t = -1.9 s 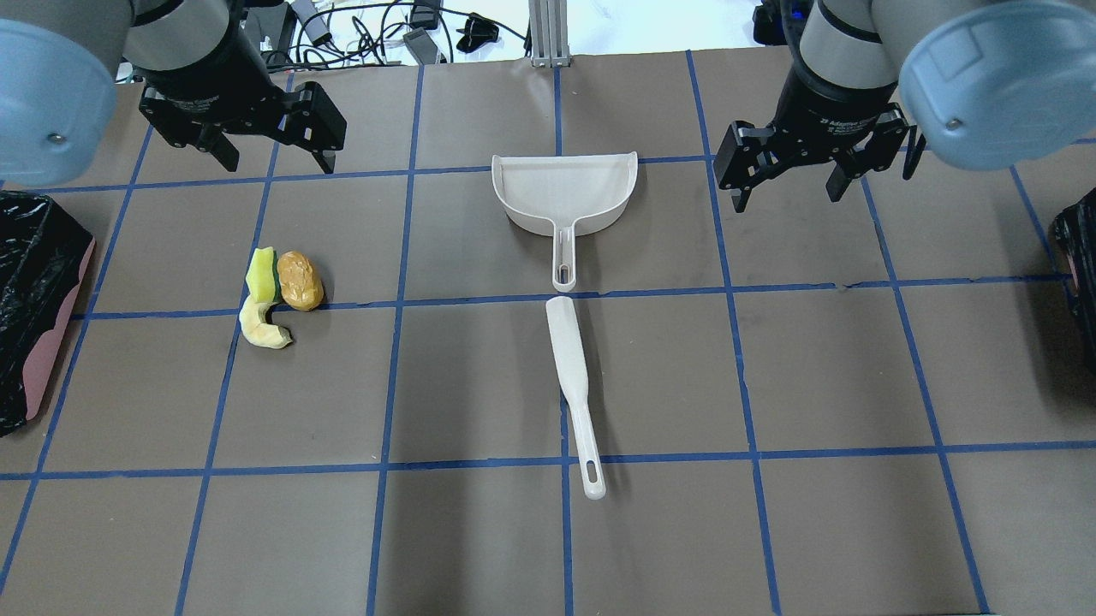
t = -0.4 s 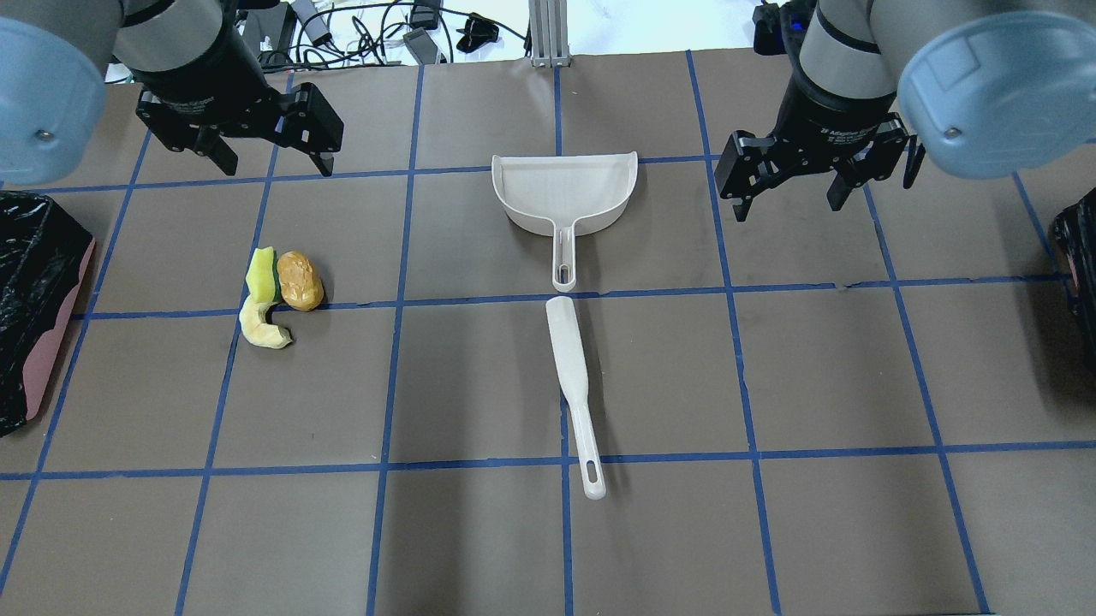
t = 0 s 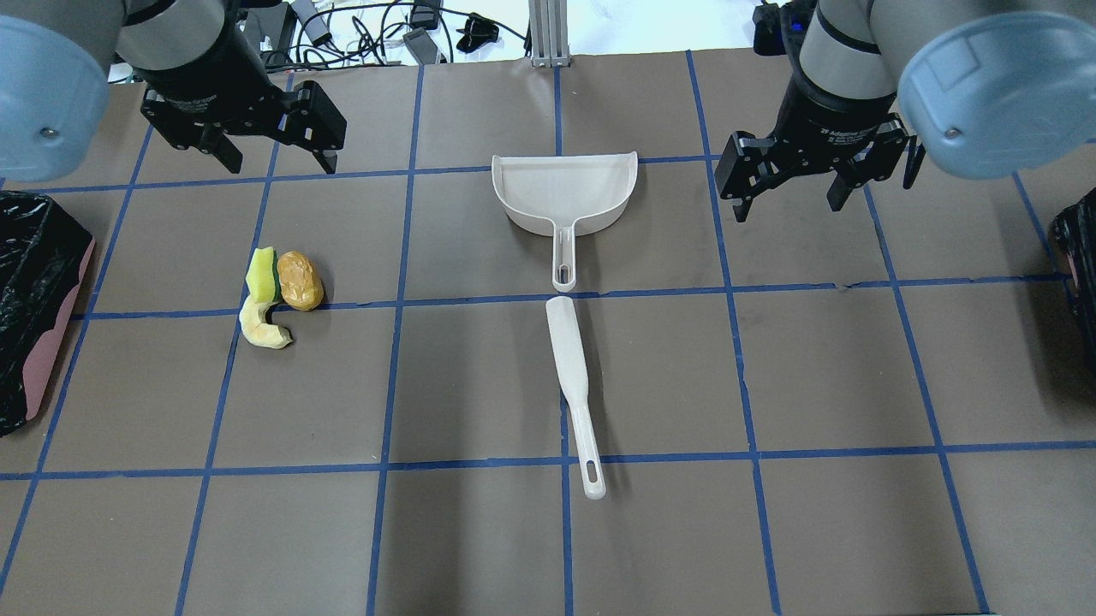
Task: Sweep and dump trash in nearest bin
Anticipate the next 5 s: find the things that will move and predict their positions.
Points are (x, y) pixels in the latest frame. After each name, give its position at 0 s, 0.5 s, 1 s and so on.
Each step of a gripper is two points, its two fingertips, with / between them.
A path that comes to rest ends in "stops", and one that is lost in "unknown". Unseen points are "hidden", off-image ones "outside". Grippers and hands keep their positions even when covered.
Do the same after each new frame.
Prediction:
white dustpan: (563, 204) (563, 204) (563, 204) (563, 204) (563, 204) (563, 204) (563, 204) (564, 204) (568, 194) (571, 155) (468, 92)
robot's left gripper: (245, 168)/(332, 168) (247, 164)/(333, 164) (286, 154)/(365, 147) (383, 160)/(455, 153) (470, 187)/(538, 185) (516, 225)/(581, 227) (536, 252)/(598, 256) (544, 267)/(598, 271) (557, 279)/(580, 281) (548, 229)/(572, 230) (419, 162)/(443, 164)
robot's right gripper: (742, 214)/(829, 205) (741, 215)/(828, 206) (742, 245)/(832, 237) (734, 325)/(830, 319) (638, 385)/(726, 376) (569, 402)/(647, 389) (568, 405)/(637, 389) (569, 414)/(633, 399) (559, 430)/(622, 413) (562, 451)/(608, 437) (575, 460)/(602, 452)

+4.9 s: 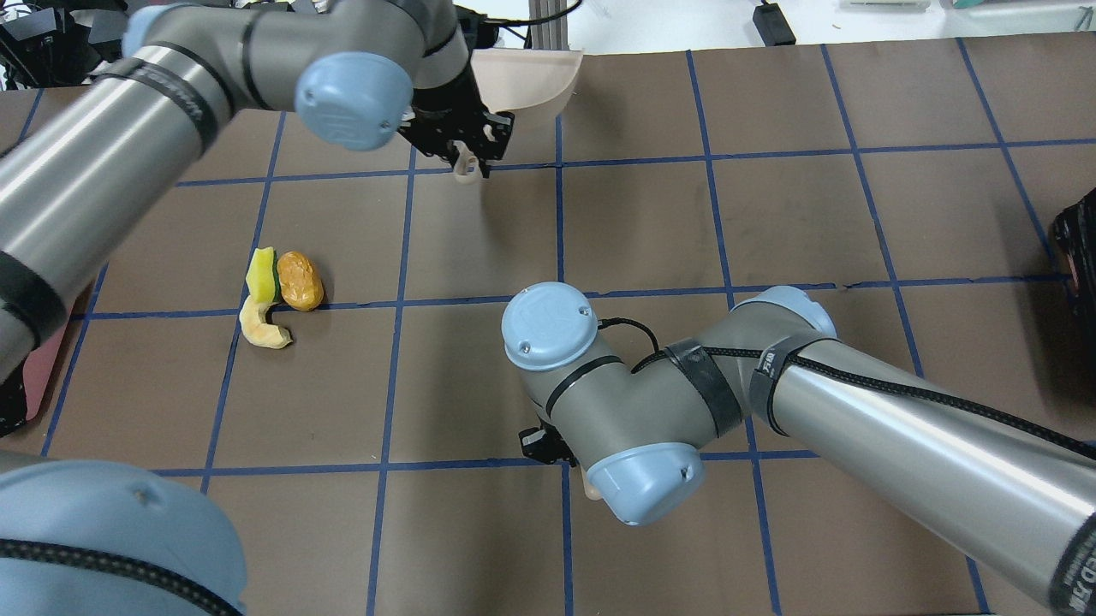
white dustpan: (504, 98) (371, 78) (260, 122) (170, 174) (143, 224) (130, 253) (132, 268) (137, 284) (144, 298) (152, 299) (157, 299)
white hand brush: (575, 392) (575, 392) (575, 392) (575, 392) (574, 392) hidden hidden (495, 316) (386, 337) (343, 344) (309, 346)
robot's left gripper: (463, 173)/(487, 174) (296, 149)/(319, 153) (131, 171)/(150, 181) (14, 225)/(21, 242) outside outside outside (4, 269)/outside (16, 274)/(6, 294) (40, 272)/(29, 291) (44, 273)/(34, 292)
robot's right gripper: (573, 459)/(603, 450) (584, 452)/(591, 450) (581, 445)/(590, 442) (555, 446)/(611, 434) (558, 442)/(605, 431) (576, 440)/(594, 436) (569, 388)/(588, 384) (507, 372)/(528, 369) (384, 383)/(403, 382) (302, 391)/(320, 392) (296, 391)/(313, 392)

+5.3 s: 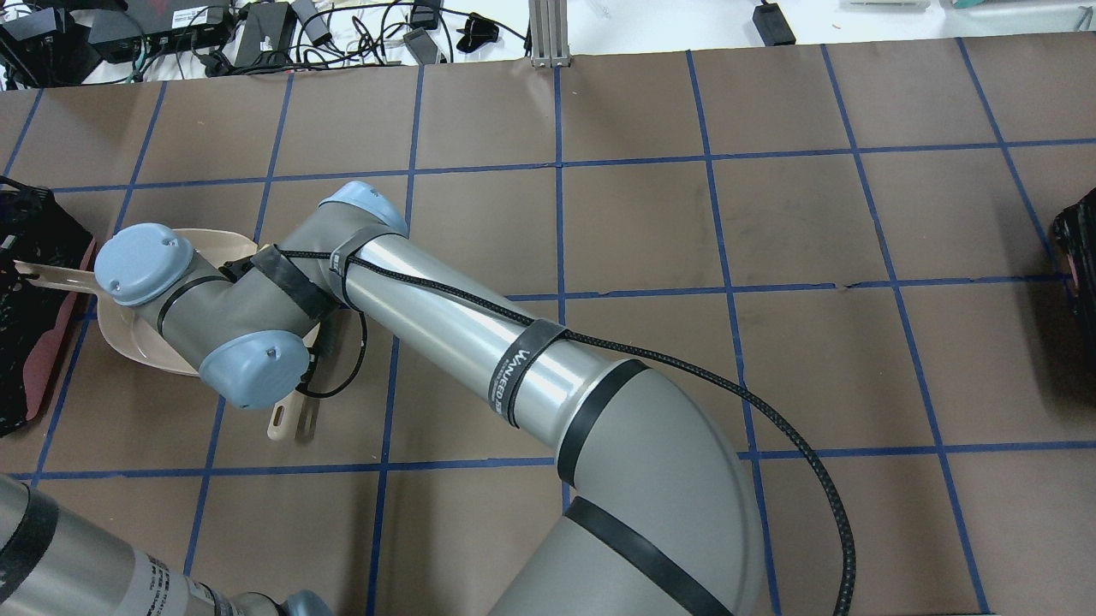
white hand brush: (303, 339) (285, 334) (260, 338) (231, 344) (192, 349) (178, 339) (243, 310) (250, 311) (258, 311) (246, 315) (211, 317)
robot's right gripper: (288, 382)/(305, 383) (269, 377)/(286, 378) (262, 384)/(279, 385) (212, 383)/(231, 386) (154, 384)/(175, 388) (130, 373)/(152, 379) (234, 353)/(252, 356) (256, 344)/(274, 347) (245, 349)/(262, 353) (216, 354)/(234, 359) (185, 357)/(204, 362)

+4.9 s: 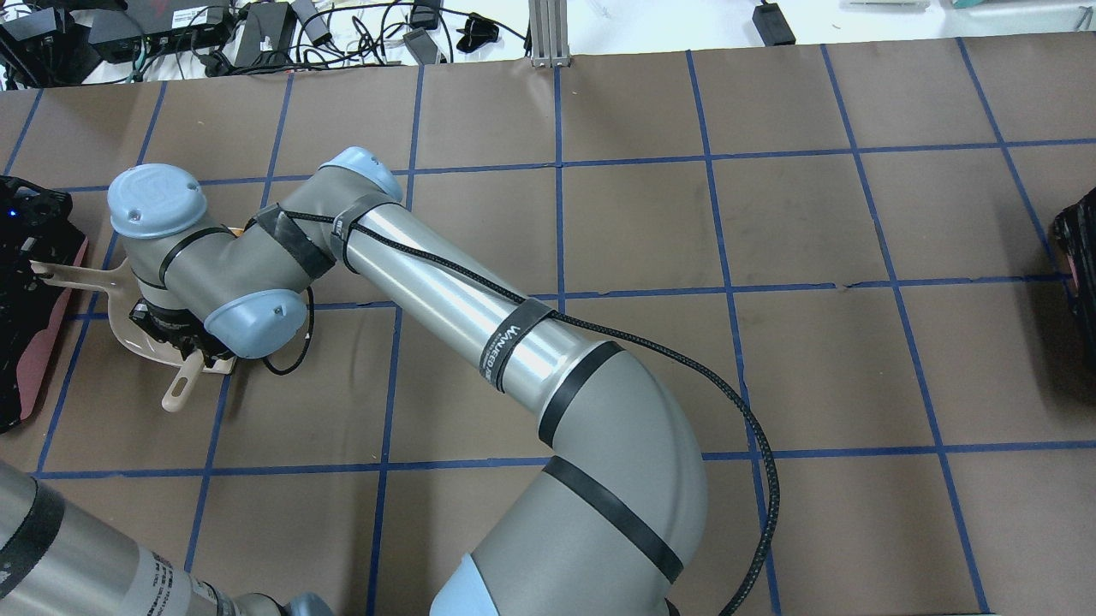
white dustpan: (164, 298) (164, 298) (164, 298) (176, 287) (190, 273) (164, 244) (71, 212) (16, 217) hidden hidden hidden
white hand brush: (226, 317) (171, 320) (193, 302) (279, 300) (381, 302) (490, 336) (558, 369) (570, 394) (566, 408) stops
yellow-green sponge: hidden hidden hidden hidden (202, 240) (168, 220) (64, 191) hidden hidden hidden hidden
golden-brown bread roll: hidden hidden hidden hidden (240, 236) (208, 213) (109, 180) hidden hidden hidden hidden
pale curved bread piece: hidden (176, 329) (176, 329) (187, 317) (201, 301) (181, 275) (88, 248) hidden hidden hidden hidden
robot's left gripper: (55, 274)/(45, 293) (55, 274)/(45, 292) (55, 273)/(45, 292) (55, 270)/(46, 289) (74, 262)/(66, 281) (58, 251)/(54, 272) outside outside outside outside outside
robot's right gripper: (191, 356)/(210, 361) (135, 354)/(155, 361) (147, 341)/(168, 347) (255, 312)/(275, 316) (366, 332)/(386, 334) (486, 387)/(506, 387) (558, 420)/(578, 418) (574, 447)/(593, 444) (563, 455)/(583, 452) stops

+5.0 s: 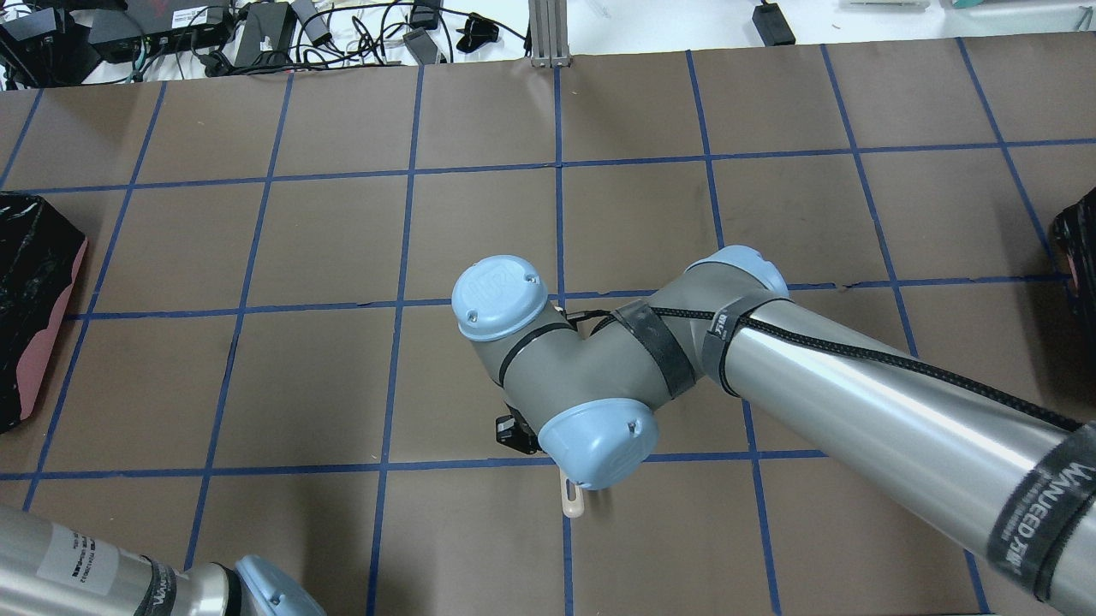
white dustpan: hidden hidden hidden hidden hidden hidden (2, 128) (58, 81) (195, 59) (349, 69) (476, 145)
robot's left gripper: outside outside outside outside outside outside outside outside (59, 93)/(78, 110) (269, 144)/(292, 151) (422, 215)/(447, 218)
robot's right gripper: (560, 456)/(579, 453) (558, 456)/(578, 453) (551, 455)/(583, 451) (521, 430)/(589, 422) (519, 359)/(595, 351) (581, 276)/(657, 262) (684, 213)/(759, 191) (728, 190)/(810, 169) (771, 185)/(864, 167) (763, 190)/(856, 173) (764, 202)/(854, 184)

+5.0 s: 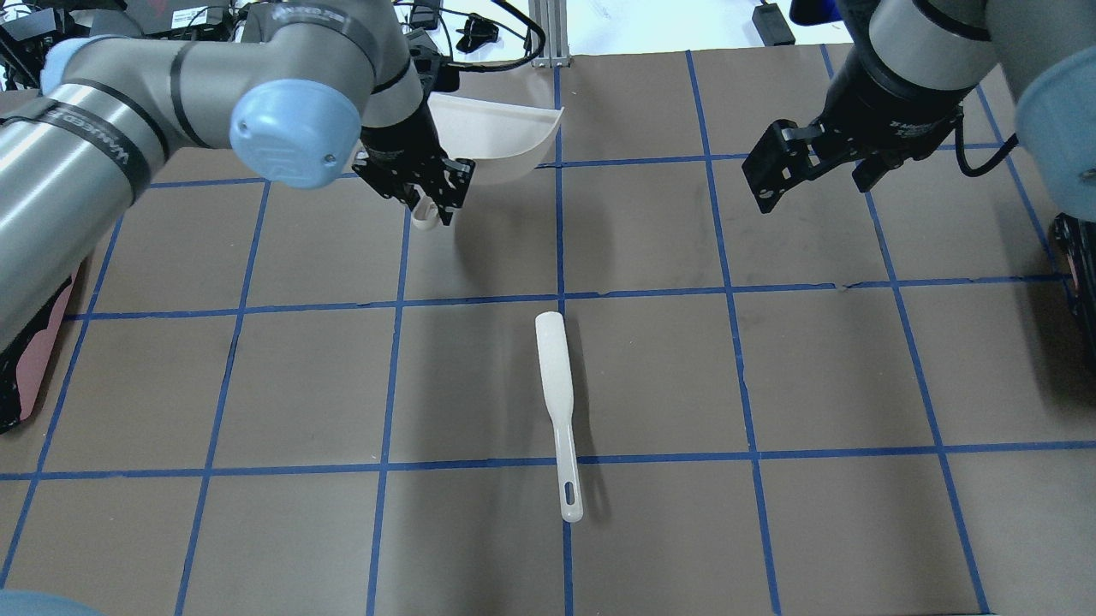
white dustpan: (478, 145) (531, 190) (560, 222) stops
robot's left gripper: (423, 216)/(448, 218) (489, 261)/(514, 263) (523, 289)/(548, 291) (533, 289)/(557, 291) (535, 291)/(559, 291) (541, 297)/(565, 296) (545, 300)/(574, 299) (505, 266)/(570, 261) (373, 190)/(444, 172) (204, 167)/(288, 158) (199, 185)/(288, 176)
robot's right gripper: (764, 202)/(854, 184) (769, 218)/(860, 201) stops

